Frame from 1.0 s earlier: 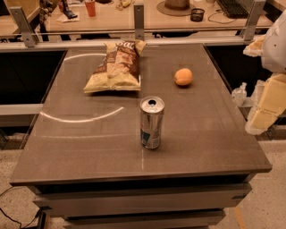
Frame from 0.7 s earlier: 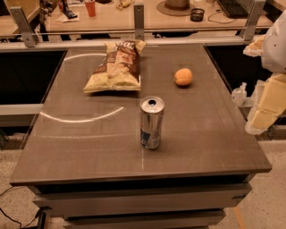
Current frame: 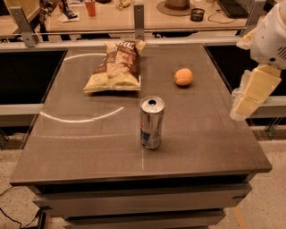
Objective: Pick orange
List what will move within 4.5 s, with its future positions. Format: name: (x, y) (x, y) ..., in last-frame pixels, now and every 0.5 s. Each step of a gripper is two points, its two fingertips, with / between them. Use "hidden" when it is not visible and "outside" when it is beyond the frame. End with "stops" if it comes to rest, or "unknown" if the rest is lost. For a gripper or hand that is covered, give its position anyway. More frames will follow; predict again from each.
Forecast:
robot gripper: (236, 116)/(238, 44) (223, 100)/(233, 42) (210, 88)/(220, 41) (197, 87)/(203, 42) (189, 88)/(194, 47) (184, 89)/(188, 54) (181, 90)/(185, 60) (178, 88)/(180, 66) (176, 82)/(176, 71) (176, 81)/(176, 69)

